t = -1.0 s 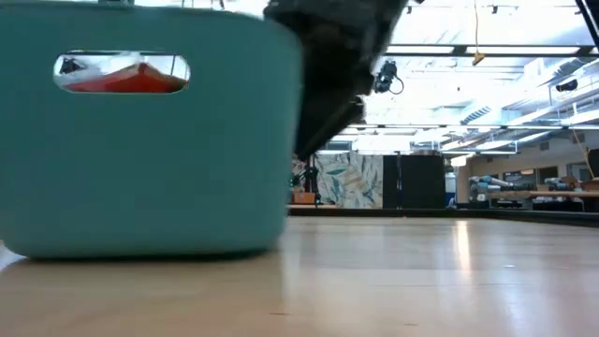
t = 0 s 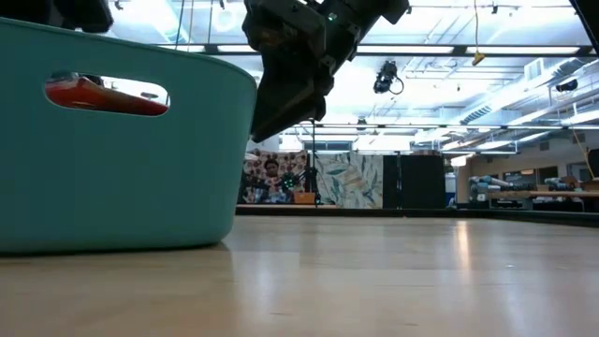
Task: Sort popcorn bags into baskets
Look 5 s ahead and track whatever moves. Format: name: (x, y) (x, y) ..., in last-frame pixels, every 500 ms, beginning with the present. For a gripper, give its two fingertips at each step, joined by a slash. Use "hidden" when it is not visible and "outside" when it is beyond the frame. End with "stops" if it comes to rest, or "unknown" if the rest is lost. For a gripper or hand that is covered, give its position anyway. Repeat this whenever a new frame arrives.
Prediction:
teal plastic basket: (105, 135) (105, 135) (105, 135) (112, 134) (125, 133) (141, 133) (154, 132) stops
red popcorn bag: (101, 103) (101, 103) (101, 103) (102, 101) (113, 97) (130, 92) (144, 88) (143, 87) stops
robot's left gripper: (88, 105)/(76, 85) outside (17, 150)/(5, 141) (80, 161)/(75, 163) (129, 169)/(125, 171) (136, 168)/(132, 170) (133, 169)/(130, 171) (134, 169)/(131, 170) (136, 168)/(132, 169) (136, 149)/(129, 146) (127, 95)/(118, 82)
robot's right gripper: (247, 124)/(254, 135) (247, 125)/(254, 134) (255, 131)/(261, 140) (250, 165)/(255, 165) (262, 137)/(267, 138) (325, 161)/(326, 160) (259, 111)/(264, 118) (283, 86)/(282, 98) (272, 106)/(275, 110) (254, 73)/(257, 81) (313, 70)/(314, 77)

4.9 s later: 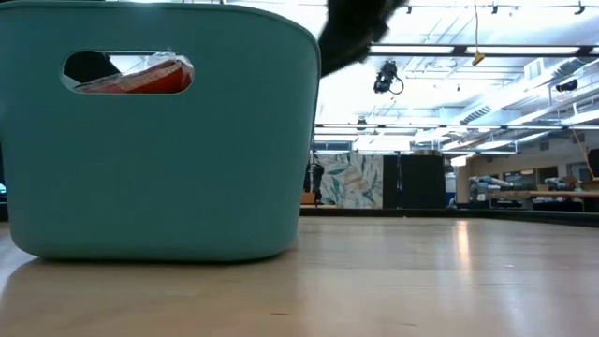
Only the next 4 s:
robot's left gripper: (131, 95)/(122, 84) (132, 87)/(125, 77) (126, 49)/(126, 49) (107, 25)/(107, 25) (96, 35)/(95, 34) stops
robot's right gripper: (302, 69)/(304, 76) (368, 62)/(366, 72) (404, 107)/(404, 115) (416, 107)/(416, 116) (416, 100)/(416, 109) stops

